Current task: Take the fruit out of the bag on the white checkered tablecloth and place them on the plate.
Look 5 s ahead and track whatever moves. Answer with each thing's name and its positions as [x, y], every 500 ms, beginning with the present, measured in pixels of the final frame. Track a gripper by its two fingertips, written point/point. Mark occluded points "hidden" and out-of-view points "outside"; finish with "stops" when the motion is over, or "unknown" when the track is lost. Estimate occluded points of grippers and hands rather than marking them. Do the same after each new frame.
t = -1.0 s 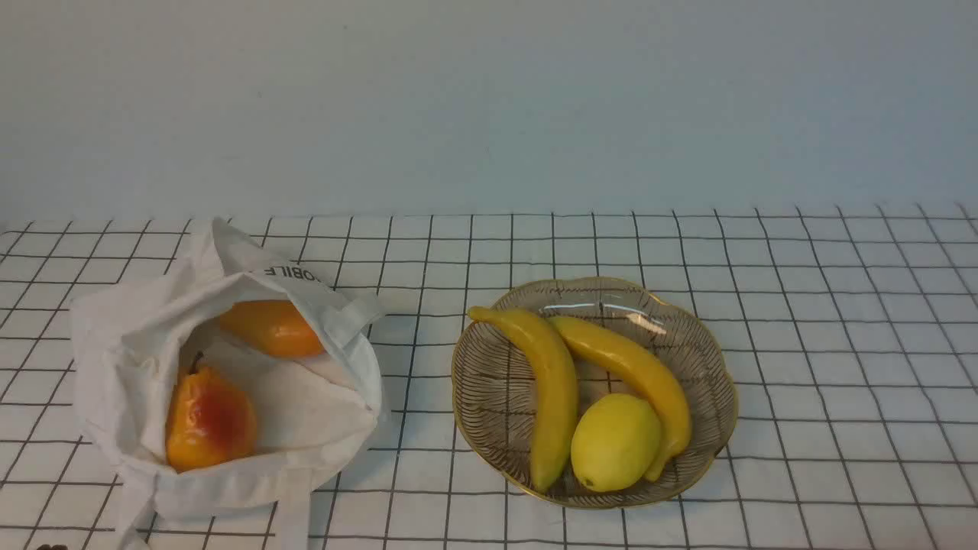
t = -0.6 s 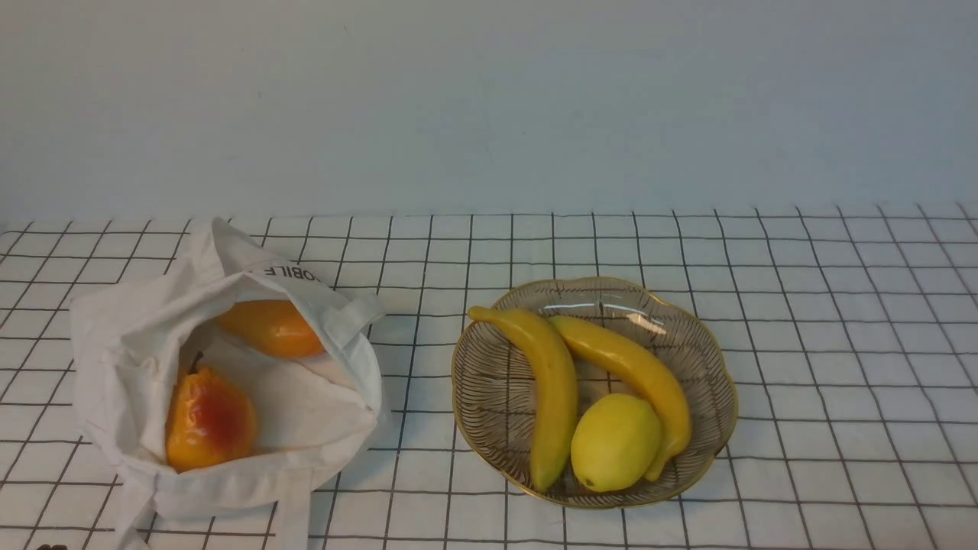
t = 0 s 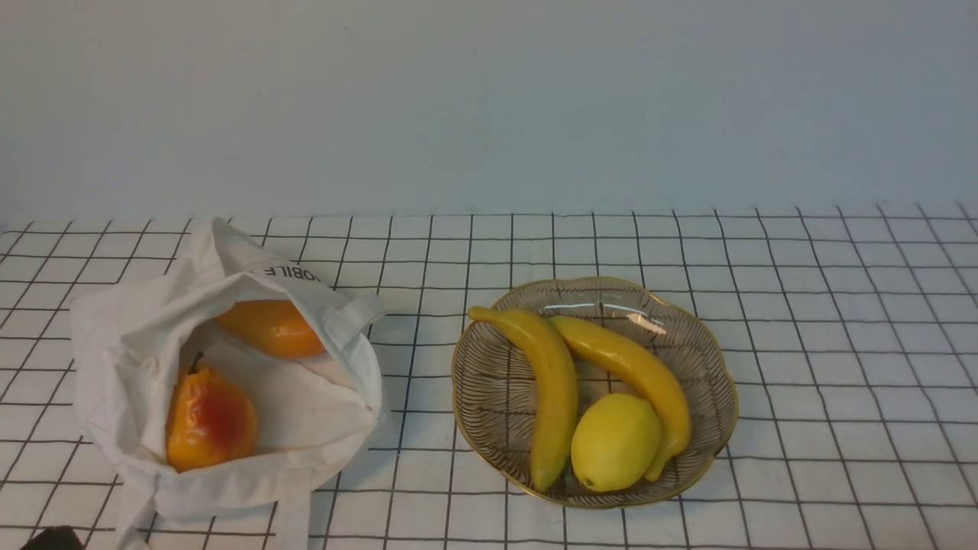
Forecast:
red-orange pear: [209, 419] [209, 419] [209, 419] [209, 419] [208, 420] [205, 418] [200, 421] [303, 403] [434, 379] [513, 382] [520, 365]
greenish-yellow banana: [547, 383] [547, 383] [547, 383] [547, 383] [547, 383] [547, 383] [547, 383] [547, 383] [547, 383] [567, 385] [570, 388]
yellow banana: [637, 379] [637, 379] [637, 379] [637, 379] [637, 379] [637, 379] [637, 379] [637, 379] [637, 379] [651, 371] [656, 368]
robot's left gripper: [67, 546]/[67, 546] outside [133, 443]/[133, 443] [211, 411]/[211, 411] [194, 386]/[214, 388] [169, 381]/[229, 388] [173, 390]/[227, 395] [215, 346]/[271, 354] [459, 299]/[509, 315] [479, 327]/[541, 345] [420, 234]/[439, 241]

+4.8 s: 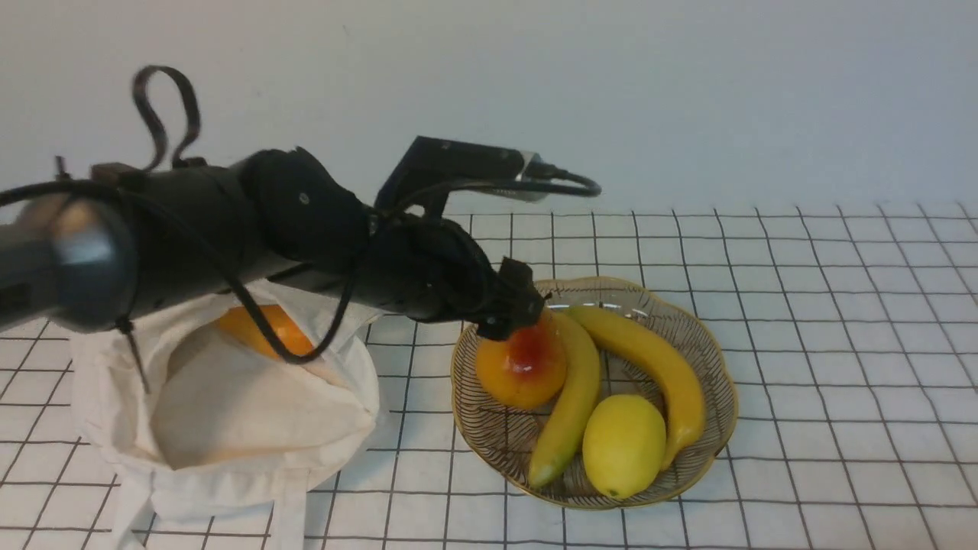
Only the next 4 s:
robot's left gripper: [469, 290]/[535, 309] [257, 192]/[257, 192] [31, 385]/[31, 385] outside [49, 538]/[49, 538] outside stops

